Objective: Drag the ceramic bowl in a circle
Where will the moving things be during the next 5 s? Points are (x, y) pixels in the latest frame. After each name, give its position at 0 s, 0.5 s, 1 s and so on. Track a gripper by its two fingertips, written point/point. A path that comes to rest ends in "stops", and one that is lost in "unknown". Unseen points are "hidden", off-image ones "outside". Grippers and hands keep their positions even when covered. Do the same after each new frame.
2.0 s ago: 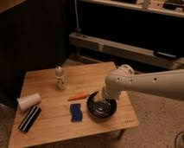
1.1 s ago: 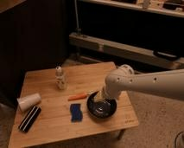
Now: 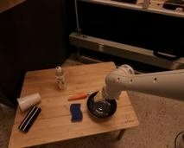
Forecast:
black ceramic bowl: (102, 105) (102, 105) (102, 105) (102, 105) (102, 105) (102, 105) (95, 106) (92, 105) (90, 103) stops
robot's right gripper: (95, 99)/(114, 97) (103, 99)/(123, 100) (113, 101)/(131, 105) (109, 98)/(123, 102) (104, 97)/(118, 101) (101, 97)/(115, 101) (102, 99)/(109, 101) (104, 99)/(105, 99) (101, 99)/(105, 99) (98, 100)/(108, 100) (97, 100)/(108, 100)

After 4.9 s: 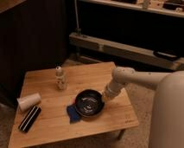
black ceramic bowl: (90, 104) (90, 104) (90, 104) (88, 104) (86, 104) (85, 100) (85, 96) (85, 96) (94, 92) (100, 89) (101, 88)
blue sponge: (74, 114) (74, 114) (74, 114) (73, 114) (71, 115) stops
orange carrot: (82, 98) (82, 98) (82, 98) (81, 98) (79, 98) hidden hidden hidden (76, 87) (78, 88) (79, 88)
robot's right gripper: (97, 100)/(108, 100) (95, 100)/(109, 100) (94, 100)/(108, 100) (95, 100)/(101, 99) (96, 100)/(100, 100) (94, 93)/(99, 92) (94, 90)/(98, 89) (94, 90)/(99, 89) (101, 89)/(106, 89) (109, 88)/(113, 89) (109, 88)/(113, 89)

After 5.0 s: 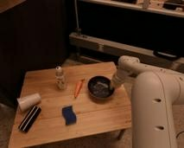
black ceramic bowl: (101, 88) (101, 88) (107, 96) (106, 105) (99, 113) (90, 112) (92, 103) (99, 97) (110, 98) (104, 107) (93, 109)
robot's right gripper: (109, 88)/(113, 89) (109, 89)/(113, 89) (117, 95)/(122, 96) (118, 103)/(124, 104) (110, 111)/(115, 111) (99, 109)/(104, 108) (101, 97)/(106, 97) (108, 91)/(112, 91) (121, 100)/(126, 100) (119, 111)/(124, 111) (103, 104)/(107, 103)

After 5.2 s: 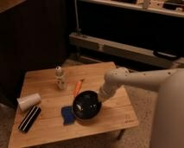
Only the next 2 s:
black ceramic bowl: (87, 106) (83, 97) (94, 93) (109, 99) (114, 108)
robot's right gripper: (96, 100)/(101, 99) (92, 92)/(96, 91) (103, 92)/(108, 92) (120, 98)/(125, 99) (125, 107)/(130, 108)

